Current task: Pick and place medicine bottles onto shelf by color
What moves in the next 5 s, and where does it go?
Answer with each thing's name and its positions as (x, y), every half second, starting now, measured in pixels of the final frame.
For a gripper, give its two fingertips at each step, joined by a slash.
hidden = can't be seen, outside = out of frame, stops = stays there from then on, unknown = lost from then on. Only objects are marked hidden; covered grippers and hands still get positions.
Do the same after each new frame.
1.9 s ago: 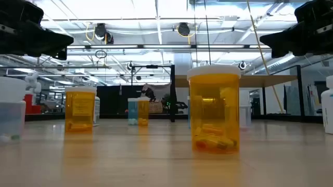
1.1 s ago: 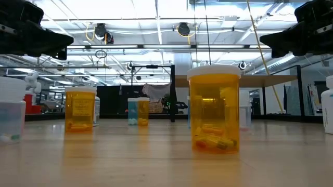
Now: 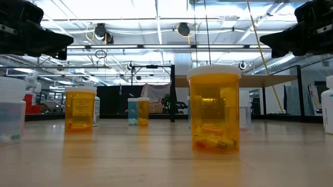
robot's right gripper: (261, 42)/(261, 42) (261, 42)/(261, 42) (261, 42)/(261, 42) (261, 42)/(261, 42) (261, 42)/(261, 42) (261, 42)/(261, 42) (261, 42)/(261, 42) (261, 42)/(261, 42) (261, 42)/(261, 42) (261, 42)/(261, 42) (264, 5)/(264, 5)

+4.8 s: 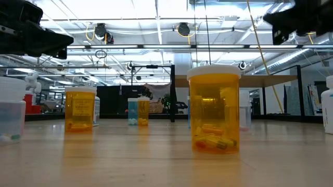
robot's left gripper: (74, 42)/(71, 41) (74, 42)/(71, 41) (74, 42)/(71, 41) (73, 5)/(70, 3) outside outside outside outside stops
robot's right gripper: (264, 17)/(264, 17) outside outside outside outside (237, 32)/(237, 32) (244, 47)/(243, 49) (286, 46)/(282, 57) outside/(330, 41) outside outside

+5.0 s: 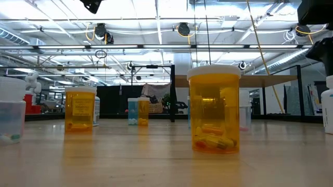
white medicine bottle with blue label: (331, 105) (329, 105) (329, 105) (329, 104) (331, 103) (317, 76) (271, 48) (246, 49) (240, 45) (237, 46) (229, 49)
robot's left gripper: outside outside outside outside outside outside outside outside (120, 2)/(119, 1) (120, 5)/(120, 4) (120, 5)/(120, 4)
robot's right gripper: outside outside/(328, 100) outside/(328, 102) outside/(329, 102) outside/(331, 99) (321, 68)/(303, 74) (270, 41)/(259, 46) (246, 46)/(239, 46) (239, 43)/(235, 42) (238, 50)/(235, 48) (225, 43)/(223, 42)

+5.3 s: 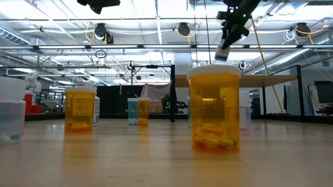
white medicine bottle with blue label: (223, 50) (228, 61) (227, 62) (229, 57) (219, 39) (201, 18) (190, 10) stops
robot's left gripper: (121, 5)/(120, 3) (121, 5)/(120, 3) (122, 3)/(121, 2) (122, 4)/(121, 3) (156, 6)/(158, 1) (182, 25)/(189, 16) (188, 22)/(191, 14) (188, 24)/(190, 19) (188, 25)/(189, 21) (188, 25)/(189, 21) (189, 22)/(191, 17)
robot's right gripper: (222, 50)/(220, 48) (227, 59)/(225, 57) (222, 57)/(223, 56) (227, 57)/(230, 58) (218, 34)/(220, 38) (198, 10)/(197, 16) (190, 4)/(187, 9) (189, 4)/(186, 9) (188, 2)/(185, 7) stops

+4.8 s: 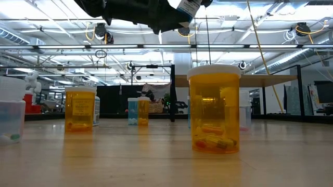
white medicine bottle with blue label: (188, 9) (188, 12) (188, 10) (185, 21) (176, 30) (176, 27) (176, 26) (176, 26) (179, 27) (195, 29) (222, 33)
robot's left gripper: (188, 24)/(190, 19) (189, 17)/(192, 11) (189, 18)/(191, 14) (182, 34)/(185, 34) (173, 31)/(176, 37) (173, 29)/(175, 36) (173, 29)/(175, 36) (173, 28)/(175, 35) (173, 28)/(175, 35) (163, 32)/(170, 45) (163, 34)/(169, 45)
robot's right gripper: outside/(185, 6) (187, 2)/(186, 8) (187, 0)/(185, 7) outside/(190, 13) (176, 21)/(189, 36) (175, 18)/(186, 32) (171, 15)/(182, 30) (169, 20)/(178, 33) (170, 22)/(178, 32) (192, 27)/(199, 35) (220, 34)/(229, 38)

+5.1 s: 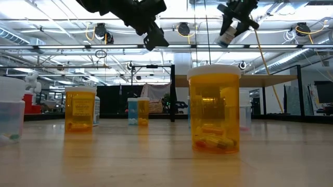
white medicine bottle with blue label: (228, 34) (242, 49) (253, 61) (253, 65) (254, 69) (254, 69) (254, 69) (254, 69) stops
robot's right gripper: (221, 36)/(230, 39) (238, 57)/(247, 58) (246, 63)/(256, 63) (244, 72)/(254, 73) (247, 73)/(258, 73) (248, 73)/(259, 73) (247, 73)/(258, 73) (248, 76)/(259, 75) (246, 77)/(259, 76) (243, 72)/(255, 72) (242, 55)/(254, 56)

